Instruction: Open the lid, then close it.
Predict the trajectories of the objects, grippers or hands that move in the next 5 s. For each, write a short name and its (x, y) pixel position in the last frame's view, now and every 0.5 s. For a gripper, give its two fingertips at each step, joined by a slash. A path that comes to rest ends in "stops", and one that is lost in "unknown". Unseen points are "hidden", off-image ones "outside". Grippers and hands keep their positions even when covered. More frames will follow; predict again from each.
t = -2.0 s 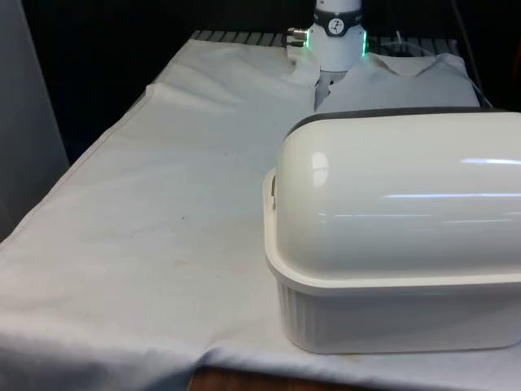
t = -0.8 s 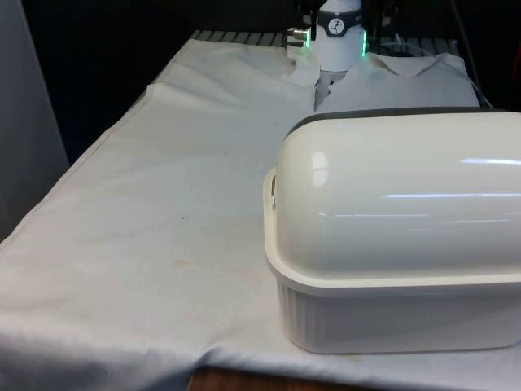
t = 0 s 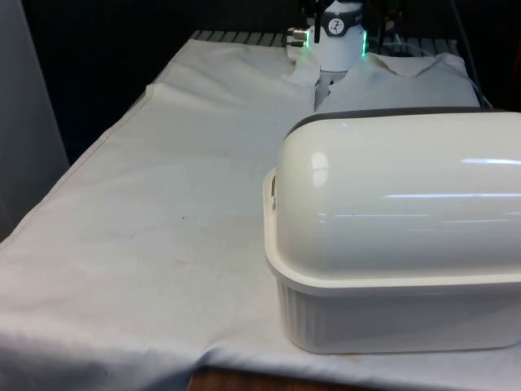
black two-finger gripper: (317, 43)/(380, 46) (314, 44)/(378, 47) (318, 63)/(381, 67) (331, 83)/(394, 85) (337, 99)/(400, 101) (343, 116)/(405, 116) (344, 125)/(407, 127) (344, 129)/(409, 131) (343, 136)/(397, 138) (361, 143)/(376, 143) (373, 143)/(379, 143)

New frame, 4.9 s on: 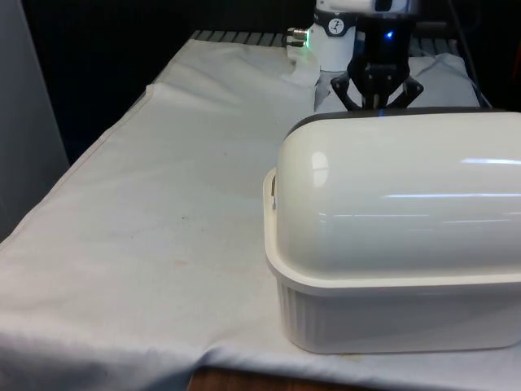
gray translucent lid with copper handle: (397, 140) (398, 141) (398, 141) (398, 142) (399, 142) (400, 143) (403, 147) (405, 153) (407, 159) stops
black two-finger gripper: (372, 143)/(378, 143) (378, 143)/(384, 143) (384, 144)/(390, 144) (390, 141)/(395, 141) (391, 123)/(396, 123) (393, 112)/(399, 112) (398, 105)/(404, 105) (404, 104)/(411, 104) (412, 101)/(420, 101) (421, 71)/(429, 71) outside

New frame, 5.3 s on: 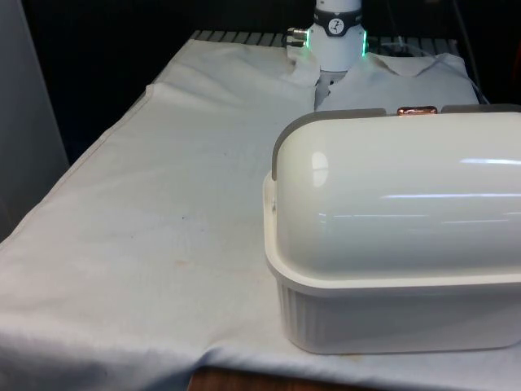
gray translucent lid with copper handle: (407, 159) (407, 159) (407, 159) (407, 159) (407, 159) (407, 159) (407, 159) (407, 158) (405, 155) (404, 150) (402, 145)
black two-finger gripper: outside outside outside outside (399, 56)/(487, 59) (415, 92)/(457, 93) (428, 109)/(438, 109) (425, 115)/(433, 115) (419, 114)/(426, 114) (411, 113)/(418, 113) (405, 114)/(411, 114)

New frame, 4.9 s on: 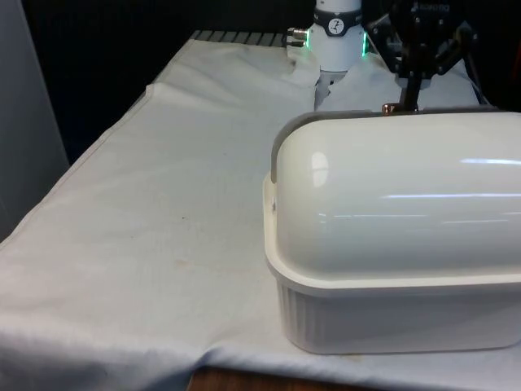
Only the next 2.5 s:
black two-finger gripper: (405, 113)/(412, 113) (405, 116)/(411, 116) (406, 127)/(413, 127) (407, 126)/(413, 126) (407, 114)/(413, 114) (407, 101)/(413, 102)

